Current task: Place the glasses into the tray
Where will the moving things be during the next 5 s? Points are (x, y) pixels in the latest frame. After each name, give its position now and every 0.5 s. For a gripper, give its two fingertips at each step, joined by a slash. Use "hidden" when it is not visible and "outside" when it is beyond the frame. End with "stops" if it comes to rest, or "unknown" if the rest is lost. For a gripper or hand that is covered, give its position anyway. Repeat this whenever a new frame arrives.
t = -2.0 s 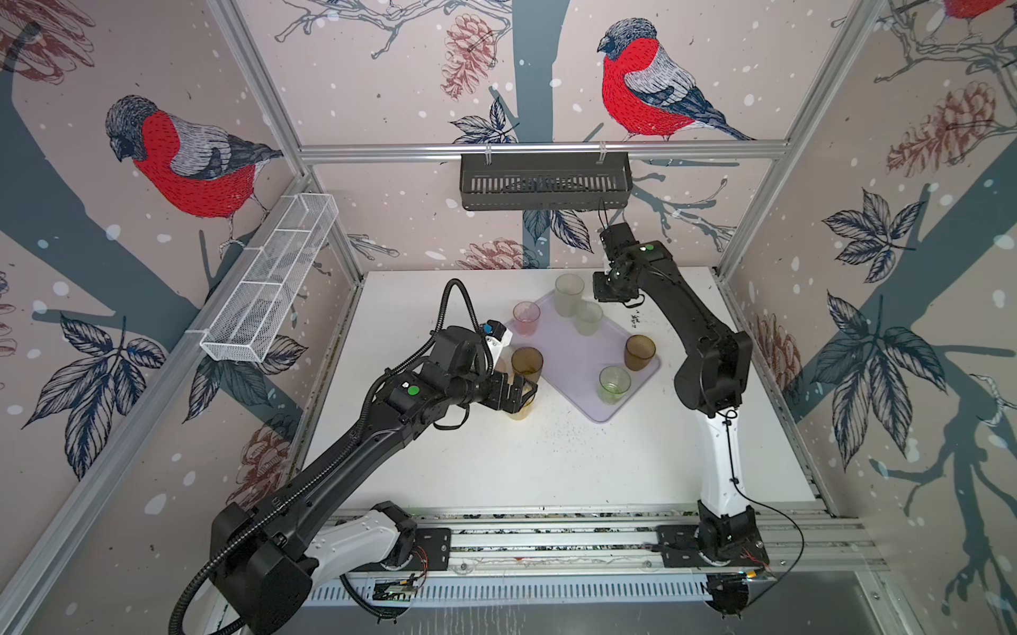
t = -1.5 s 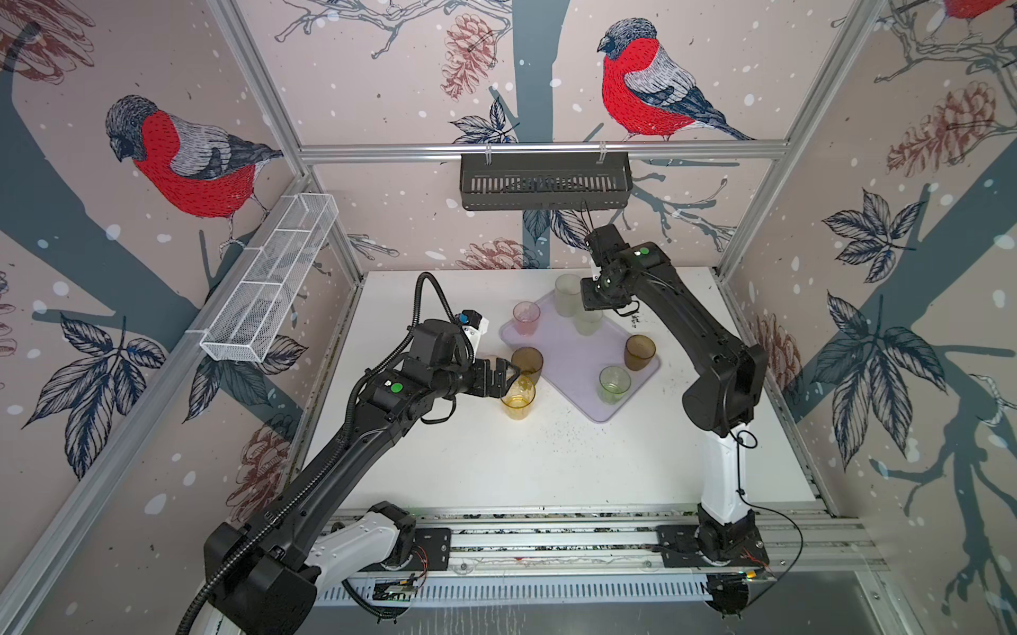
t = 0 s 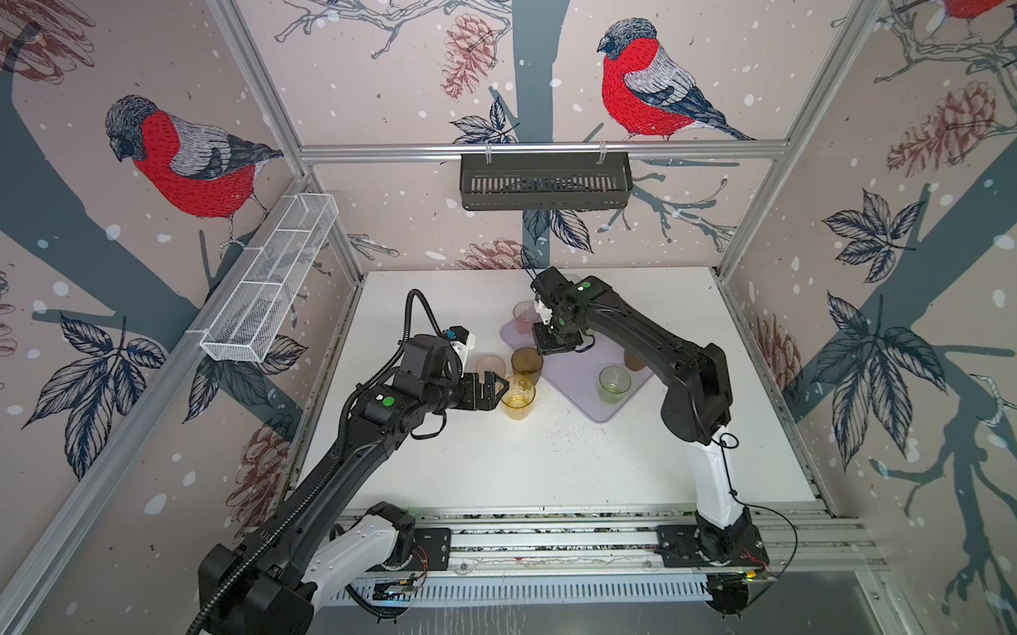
brown glass: (526, 365) (526, 365) (526, 365) (526, 365) (526, 365) (525, 361) (528, 356) (542, 354) (566, 354) (584, 347) (599, 342)
robot's left gripper: (473, 383)/(508, 385) (474, 388)/(508, 390) (474, 387)/(508, 389) (475, 386)/(509, 388) (476, 385)/(510, 388) (478, 380)/(512, 385) (478, 375)/(512, 381) (498, 375)/(532, 388) (507, 369)/(541, 382) (519, 361)/(553, 376) (529, 355)/(563, 370)
robot's right gripper: (538, 350)/(550, 348) (535, 352)/(544, 351) (533, 355)/(541, 354) (534, 355)/(540, 354) (535, 353)/(539, 353) (537, 351)/(539, 351) (543, 345)/(544, 345) (558, 343)/(558, 343) (580, 344)/(581, 344) (599, 339)/(600, 338) (614, 334)/(615, 334)

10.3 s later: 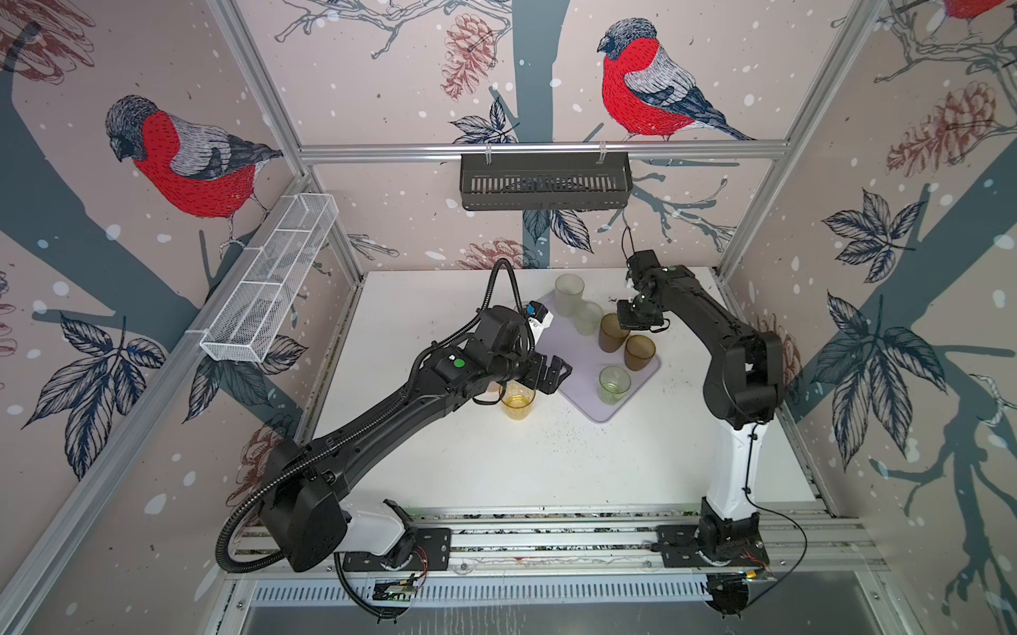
robot's left gripper: (536, 354)/(571, 370) (536, 354)/(571, 370) (533, 352)/(568, 367) (499, 350)/(536, 356) (488, 364)/(523, 371) (483, 383)/(518, 382) (483, 392)/(517, 387) (481, 400)/(513, 395) (489, 397)/(515, 392) stops
robot's right gripper: (628, 324)/(630, 324) (623, 323)/(635, 323) (624, 309)/(642, 309) (602, 305)/(625, 304) (584, 315)/(609, 313) (584, 330)/(612, 321) (579, 342)/(612, 327) (575, 342)/(608, 326) (570, 352)/(600, 336) stops

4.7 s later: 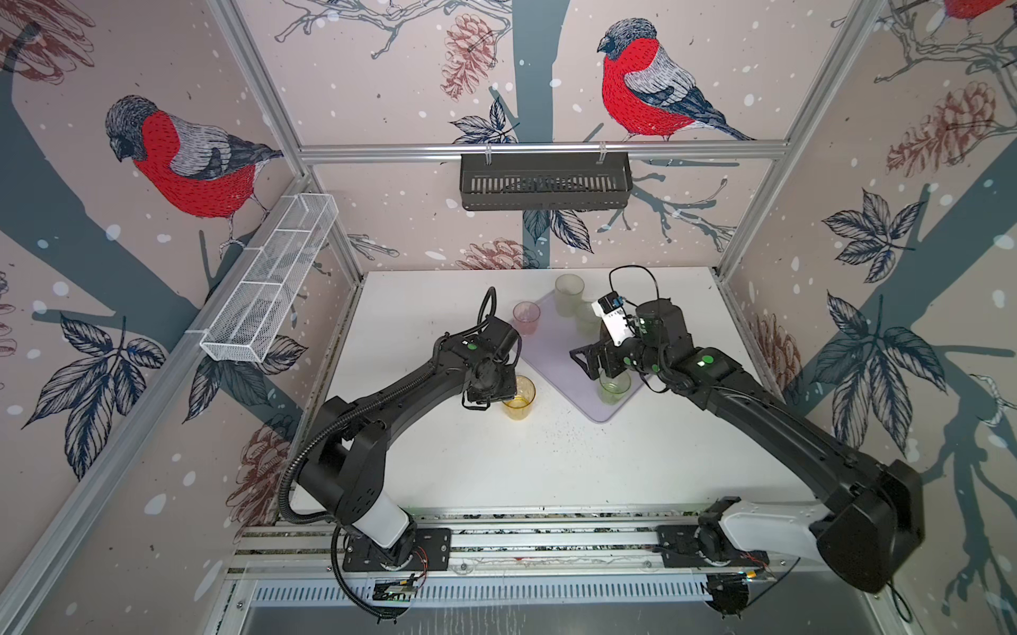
yellow glass: (518, 398) (518, 398) (519, 398) (520, 397) (523, 395) (534, 378) (549, 353) (556, 343) (556, 343) (553, 340) (551, 333)
robot's left gripper: (495, 395)/(511, 393) (498, 396)/(509, 394) (501, 396)/(507, 395) (502, 396)/(506, 395) (503, 395)/(505, 394) (514, 377)/(515, 377) (532, 347)/(534, 347) (539, 339)/(541, 339) (540, 340)/(541, 340) (537, 338)/(538, 337) (536, 332)/(537, 331)
robot's right gripper: (572, 353)/(602, 335) (573, 348)/(604, 331) (573, 348)/(604, 332) (575, 347)/(606, 331) (588, 340)/(621, 326) (603, 336)/(637, 325) (608, 334)/(643, 325) stops

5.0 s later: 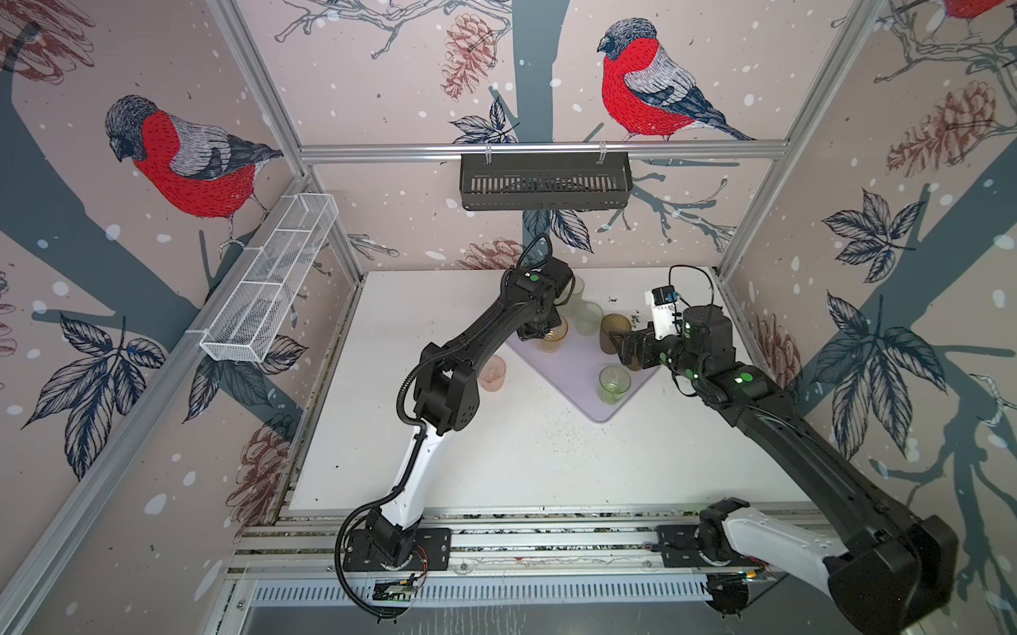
robot's left gripper: (536, 332)/(537, 331) (535, 332)/(539, 331) (536, 332)/(540, 331) (535, 331)/(542, 329) (532, 326)/(550, 320) (523, 320)/(545, 312) (496, 336)/(535, 324) (474, 359)/(513, 345) (457, 371)/(494, 354) (462, 373)/(491, 360) (470, 375)/(489, 367)
robot's right gripper: (612, 334)/(647, 326) (612, 334)/(647, 326) (611, 334)/(647, 326) (611, 333)/(647, 325) (611, 332)/(647, 324) (605, 333)/(641, 323) (602, 335)/(638, 323) (595, 339)/(630, 325) (589, 340)/(623, 324) stops

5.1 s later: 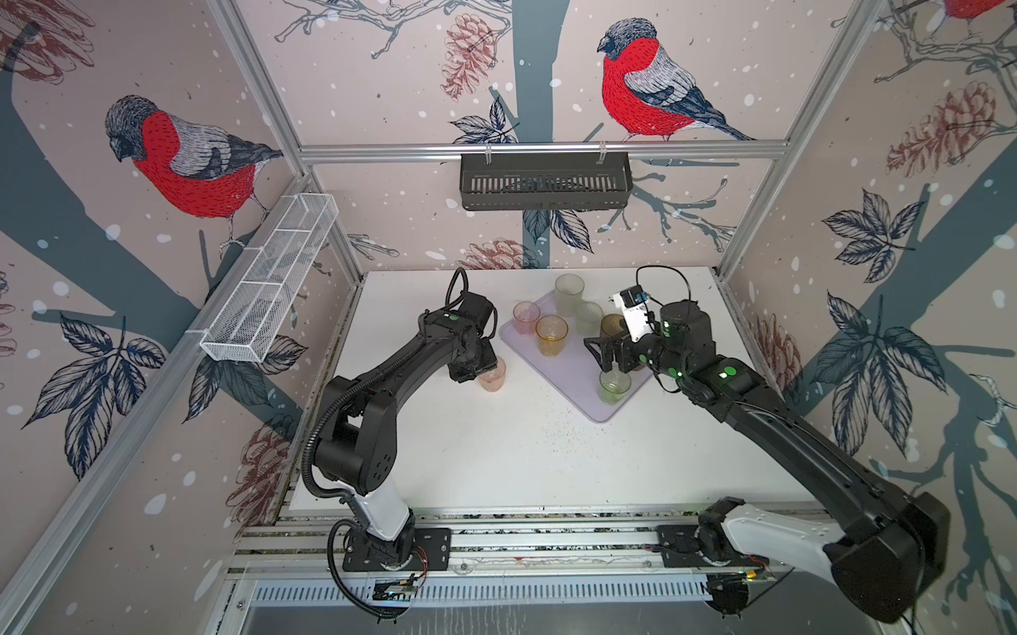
peach pink glass: (491, 373) (491, 373) (491, 373) (491, 373) (491, 373) (491, 373) (492, 373) (493, 373) (494, 372) (503, 368) (513, 365)
robot's left gripper: (471, 375)/(489, 367) (471, 375)/(486, 368) (472, 374)/(485, 368) (473, 374)/(483, 370) (474, 373)/(483, 370) (475, 373)/(482, 371) (476, 373)/(481, 371) (477, 374)/(479, 373) (478, 373)/(480, 372) (485, 366)/(487, 366) (510, 365)/(512, 364)

